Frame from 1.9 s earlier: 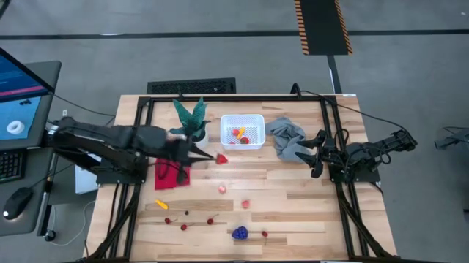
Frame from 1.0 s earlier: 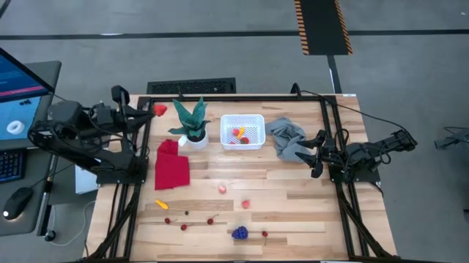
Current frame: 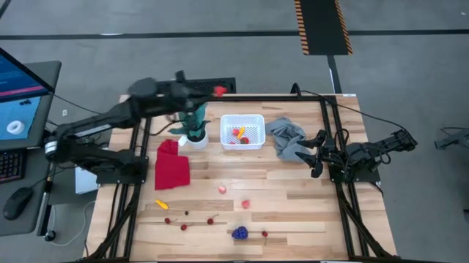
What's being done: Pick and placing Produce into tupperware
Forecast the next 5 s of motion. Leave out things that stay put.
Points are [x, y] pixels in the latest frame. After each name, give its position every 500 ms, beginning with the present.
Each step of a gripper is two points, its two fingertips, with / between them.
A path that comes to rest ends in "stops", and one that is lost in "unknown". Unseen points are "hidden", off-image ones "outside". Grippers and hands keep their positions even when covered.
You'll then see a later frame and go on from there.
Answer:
red strawberry: [220, 91] [243, 92] [237, 111] [234, 123] [234, 129] [243, 127] [247, 130] stops
small pink peach: [236, 131] [236, 131] [236, 131] [236, 131] [236, 131] hidden hidden hidden hidden [227, 126] [227, 126]
robot's left gripper: [214, 96]/[214, 96] [237, 97]/[237, 97] [233, 115]/[233, 115] [230, 126]/[230, 126] [232, 133]/[232, 133] [239, 130]/[239, 130] [241, 132]/[241, 132] [244, 133]/[244, 134] [250, 129]/[251, 135] [250, 118]/[249, 124] [227, 132]/[225, 140]

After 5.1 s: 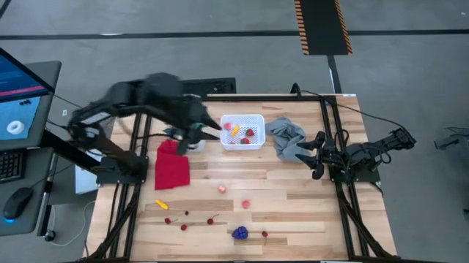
robot's left gripper: [220, 130]/[217, 139] [177, 131]/[174, 140] [167, 151]/[164, 159] [180, 168]/[176, 175] [179, 177]/[176, 184] stops
robot's right gripper: [295, 155]/[297, 144] [296, 157]/[296, 146] [297, 159]/[296, 148] [295, 165]/[293, 153] [278, 172]/[277, 161] [252, 209]/[251, 196] [243, 232]/[243, 216] [242, 240]/[241, 221] [241, 244]/[240, 225] [242, 243]/[242, 228] [237, 243]/[235, 230]

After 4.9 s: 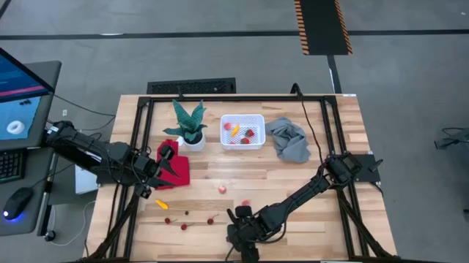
purple grape bunch: hidden hidden [221, 213] [238, 155] [255, 97] [258, 67] [246, 93] hidden hidden hidden [231, 134]
robot's right gripper: [238, 243]/[236, 231] [230, 234]/[227, 221] [226, 219]/[222, 205] [242, 176]/[238, 159] [264, 104]/[267, 88] [252, 72]/[260, 62] [241, 99]/[246, 90] [241, 125]/[245, 117] [244, 137]/[248, 129] [242, 137]/[248, 127] [245, 131]/[250, 119]

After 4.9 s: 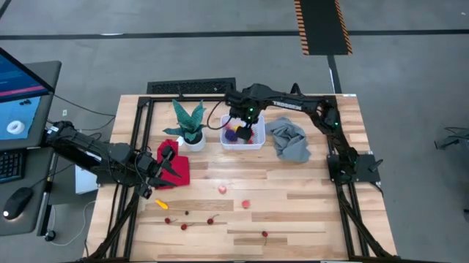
robot's left gripper: [181, 179]/[177, 185] [181, 178]/[178, 185] [181, 176]/[177, 183] [183, 168]/[180, 175] [197, 163]/[196, 172] [217, 179]/[217, 192] [215, 195]/[218, 208] [214, 202]/[217, 214] [215, 204]/[218, 216] [215, 209]/[218, 220] [217, 208]/[220, 220]
robot's right gripper: [245, 135]/[250, 123] [258, 112]/[264, 100] [310, 117]/[309, 101] [317, 150]/[312, 132] [304, 171]/[297, 153] [307, 178]/[300, 159] stops

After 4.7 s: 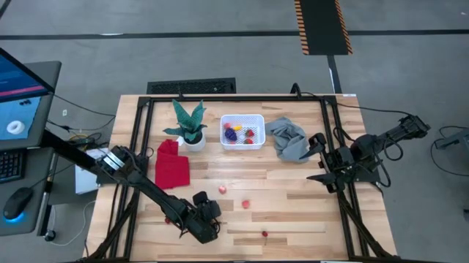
dark red cherry: hidden hidden hidden hidden hidden hidden [183, 159] [202, 135] [224, 121] [238, 124] hidden
robot's left gripper: [216, 209]/[220, 221] [215, 208]/[218, 219] [216, 216]/[216, 218] [222, 224]/[222, 224] [219, 224]/[219, 224] [194, 194]/[194, 194] [182, 151]/[182, 151] [202, 125]/[202, 125] [229, 114]/[229, 114] [246, 120]/[246, 120] [249, 125]/[249, 125]

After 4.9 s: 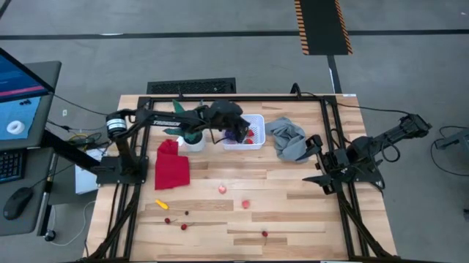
robot's left gripper: [250, 124]/[250, 124] [246, 131]/[247, 132] [250, 125]/[254, 130] [245, 118]/[245, 125] [222, 150]/[220, 160] [202, 181]/[199, 192] [191, 196]/[187, 206] [180, 204]/[176, 215] [173, 206]/[169, 217] stops
robot's right gripper: [303, 179]/[296, 160] [303, 179]/[296, 160] [303, 179]/[296, 160] [294, 182]/[288, 164] [281, 178]/[277, 160] [261, 188]/[259, 169] [228, 210]/[226, 192] [209, 226]/[206, 209] [195, 230]/[192, 213] [193, 229]/[190, 213] [191, 229]/[188, 214]

